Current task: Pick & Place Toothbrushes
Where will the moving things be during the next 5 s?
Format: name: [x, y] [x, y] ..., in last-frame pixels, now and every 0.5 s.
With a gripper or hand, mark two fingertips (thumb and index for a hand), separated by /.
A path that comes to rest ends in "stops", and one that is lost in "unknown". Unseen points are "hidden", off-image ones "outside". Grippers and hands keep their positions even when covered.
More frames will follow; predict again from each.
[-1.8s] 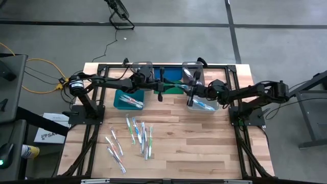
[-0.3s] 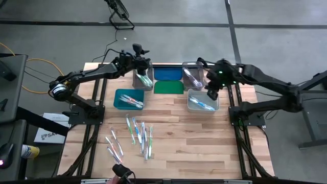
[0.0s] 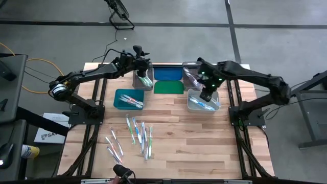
wrapped blue toothbrush: [209, 98] [203, 101] [202, 103] stops
wrapped green toothbrush: [130, 129] [130, 129] [130, 129] [130, 129] [130, 129] [130, 129] [130, 129] [131, 130] [131, 131] [132, 132] [141, 128]
robot's left gripper: [149, 54]/[150, 62] [151, 56]/[151, 64] [150, 58]/[151, 66] [147, 65]/[147, 73] [143, 93]/[140, 101] [138, 117]/[132, 123] [132, 125]/[126, 130] [131, 126]/[126, 129] [133, 127]/[129, 129] [131, 129]/[131, 129] [140, 132]/[140, 132]
robot's right gripper: [203, 95]/[204, 93] [201, 97]/[201, 97] [200, 100]/[202, 97] [202, 97]/[204, 92] [203, 104]/[204, 100] [204, 117]/[205, 113] [202, 127]/[202, 122] [201, 131]/[200, 126] stops

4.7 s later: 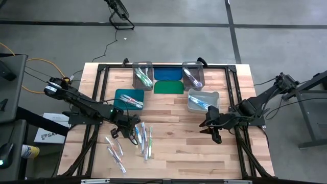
wrapped green toothbrush: [132, 132] [146, 124] [160, 117] [164, 114] [165, 113] [166, 109] [167, 103] [162, 90] [153, 76] stops
robot's left gripper: [133, 131]/[133, 131] [149, 127]/[149, 127] [161, 114]/[161, 114] [163, 111]/[163, 111] [164, 111]/[164, 111] [165, 111]/[165, 111] [163, 103]/[162, 107] [143, 87]/[142, 92] [136, 79]/[137, 84] [143, 75]/[144, 81] [149, 75]/[150, 80]
robot's right gripper: [200, 132]/[200, 127] [191, 131]/[191, 125] [175, 126]/[175, 120] [169, 122]/[170, 111] [168, 122]/[168, 115] [166, 118]/[166, 117] [166, 112]/[166, 111] [162, 90]/[162, 90] [148, 79]/[148, 78] stops

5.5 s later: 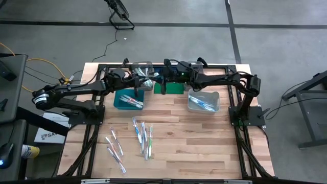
wrapped green toothbrush: [152, 76] [147, 78] [144, 77] stops
hand on the left: outside outside [111, 179]/[102, 177] [116, 170]/[102, 168] [119, 164]/[100, 165] [116, 165]/[98, 168] [115, 169]/[98, 172] [123, 165]/[109, 171] [131, 161]/[120, 169] [132, 163]/[122, 169] [130, 167]/[120, 171]
robot's left gripper: [149, 77]/[149, 78] [142, 75]/[142, 76] [140, 74]/[140, 74] [140, 75]/[139, 75] [141, 74]/[140, 75] [141, 66]/[137, 71] [141, 68]/[140, 71] [155, 60]/[154, 66] [157, 60]/[155, 67] [156, 62]/[155, 68] [155, 65]/[155, 65]
robot's right gripper: [149, 77]/[150, 74] [164, 83]/[165, 75] [174, 91]/[176, 83] [176, 92]/[177, 84] [176, 92]/[177, 84] [176, 93]/[178, 86] stops

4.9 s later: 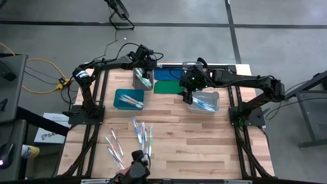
hand on the left: [131, 166]/[121, 171] [126, 171]/[115, 174] [123, 174]/[110, 174] [122, 173]/[109, 170] [122, 173]/[108, 166] [126, 170]/[107, 166] [121, 174]/[102, 173] outside outside outside outside
robot's left gripper: [156, 64]/[155, 66] [154, 65]/[154, 65] [150, 75]/[150, 75] [146, 79]/[146, 79] [145, 79]/[145, 79] [147, 78]/[145, 79] [145, 75]/[142, 78] [137, 82]/[136, 83] [130, 99]/[129, 100] [127, 116]/[126, 118] [127, 127]/[122, 130]
robot's right gripper: [178, 94]/[179, 86] [178, 94]/[179, 86] [178, 94]/[180, 86] [178, 94]/[180, 86] [178, 94]/[179, 86] [178, 94]/[180, 87] [179, 98]/[181, 91] [183, 101]/[185, 93] [188, 115]/[188, 107] [193, 126]/[193, 117] [199, 124]/[200, 115]

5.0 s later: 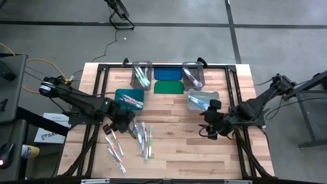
wrapped purple toothbrush: [117, 141] [117, 141] [117, 141] [126, 136] [144, 125] [160, 108] [176, 90] [180, 87] [182, 84] [186, 77] [190, 71]
robot's left gripper: [127, 127]/[122, 130] [121, 136]/[115, 138] [118, 135]/[113, 138] [120, 139]/[120, 139] [152, 125]/[152, 125] [176, 99]/[175, 100] [179, 88]/[179, 88] [181, 86]/[181, 86] [181, 85]/[180, 87] [175, 77]/[173, 84] [163, 74]/[162, 80]
robot's right gripper: [199, 124]/[200, 115] [198, 122]/[200, 113] [198, 122]/[200, 113] [198, 122]/[200, 113] [192, 119]/[195, 110] [186, 114]/[189, 105] [179, 97]/[182, 87] [178, 91]/[180, 84] [177, 86]/[177, 85] [183, 76]/[183, 75] [189, 69]/[189, 69]

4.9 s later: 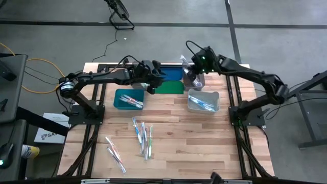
wrapped purple toothbrush: [190, 70] [191, 74] [193, 75] stops
robot's left gripper: [165, 74]/[164, 80] [161, 75]/[160, 81] [161, 76]/[159, 81] [157, 76]/[156, 81] [144, 91]/[142, 96] [133, 115]/[129, 120] [123, 130]/[119, 134] [118, 138]/[114, 142] [114, 141]/[110, 145] stops
robot's right gripper: [188, 68]/[188, 68] [189, 72]/[190, 71] [193, 73]/[194, 73] [193, 74]/[197, 71] [194, 78]/[198, 74] [196, 95]/[199, 89] [195, 103]/[197, 97] [195, 107]/[196, 101] stops

